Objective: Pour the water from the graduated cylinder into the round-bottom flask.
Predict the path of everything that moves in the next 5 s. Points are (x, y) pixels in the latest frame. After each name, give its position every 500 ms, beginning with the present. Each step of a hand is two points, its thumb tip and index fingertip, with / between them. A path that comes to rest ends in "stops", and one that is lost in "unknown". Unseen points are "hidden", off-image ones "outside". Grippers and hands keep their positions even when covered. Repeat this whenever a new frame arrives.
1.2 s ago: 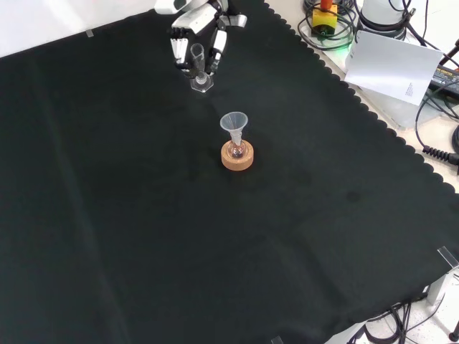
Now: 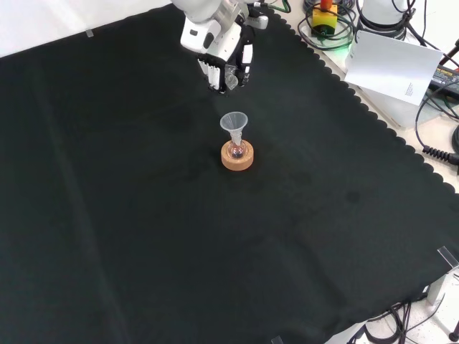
clear graduated cylinder: (230, 76) (233, 79) (234, 81) (235, 83) (235, 84) (236, 85) (236, 86) (236, 87) stops
white and black robot hand: (242, 82)/(224, 87) (245, 84)/(227, 90) (245, 85)/(228, 91) (245, 87)/(229, 93) (246, 87)/(230, 94) (246, 87)/(230, 95) (246, 87)/(231, 96) (246, 86)/(231, 96) stops

